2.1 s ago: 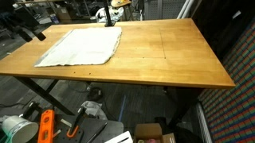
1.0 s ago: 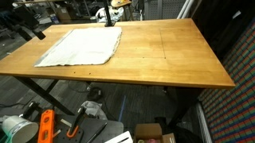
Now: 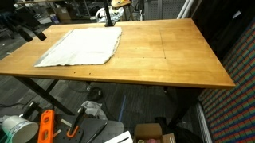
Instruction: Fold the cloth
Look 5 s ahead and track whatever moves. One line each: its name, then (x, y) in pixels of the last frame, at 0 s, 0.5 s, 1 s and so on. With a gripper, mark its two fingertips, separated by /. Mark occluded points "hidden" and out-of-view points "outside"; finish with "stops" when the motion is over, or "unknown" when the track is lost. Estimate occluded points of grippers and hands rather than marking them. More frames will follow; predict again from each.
white cloth: (84, 46) (84, 46) (84, 46) (84, 46) (84, 46) (84, 46) (83, 46) (82, 46) (79, 45) (77, 45) (75, 45)
gripper: (45, 39)/(32, 40) (65, 36)/(49, 35) (87, 47)/(70, 45) (101, 54)/(85, 50) (110, 56)/(95, 52) (113, 58)/(99, 55) (109, 58)/(103, 57) (102, 57)/(102, 56) (95, 48)/(94, 48) (86, 39)/(86, 39) (72, 38)/(72, 38)

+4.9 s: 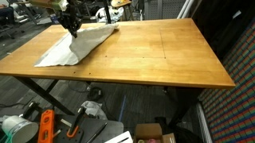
white cloth: (75, 45) (72, 45) (70, 46) stops
gripper: (76, 38)/(75, 38) (63, 40)/(63, 40) (55, 43)/(55, 43) (51, 47)/(51, 47) (49, 48)/(49, 48) (47, 51)/(46, 51) (44, 54)/(36, 54) (62, 29)/(50, 27) (90, 26)/(79, 22) (102, 34)/(92, 29) (103, 39)/(93, 34)

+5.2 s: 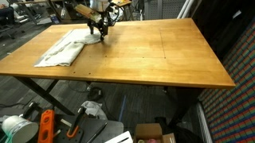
gripper: (102, 40)/(93, 35) (98, 40)/(94, 38) (95, 38)/(94, 37) (87, 30)/(85, 29) (72, 28)/(70, 28) (67, 30)/(61, 29) (88, 29)/(77, 26) (99, 37)/(88, 32) (97, 41)/(88, 36) (93, 41)/(89, 39) (89, 37)/(88, 36)

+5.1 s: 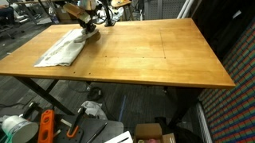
gripper: (87, 35)/(86, 34) (75, 29)/(74, 29) (65, 32)/(61, 31) (66, 31)/(56, 27) (76, 28)/(66, 25) (71, 23)/(64, 22) (68, 24)/(64, 24) (67, 24)/(66, 24) (63, 24)/(67, 24) (68, 29)/(73, 27) (72, 32)/(76, 29)

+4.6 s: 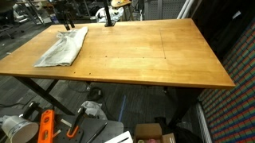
gripper: (69, 30)/(74, 28) (72, 32)/(77, 29) (73, 34)/(78, 30) (75, 35)/(80, 31) (80, 34)/(85, 31) (79, 29)/(85, 25) (77, 29)/(82, 24) (77, 33)/(82, 28) (78, 35)/(83, 30) (80, 35)/(86, 31) (83, 36)/(89, 32)

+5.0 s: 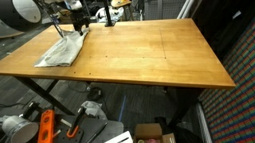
gripper: (83, 36)/(89, 32) (85, 36)/(92, 32) (88, 36)/(95, 32) (89, 36)/(97, 32) (93, 36)/(101, 32) (95, 34)/(103, 30) (82, 16)/(88, 12) (58, 18)/(61, 15) (68, 27)/(68, 26) (79, 27)/(76, 25) (80, 30)/(78, 29)

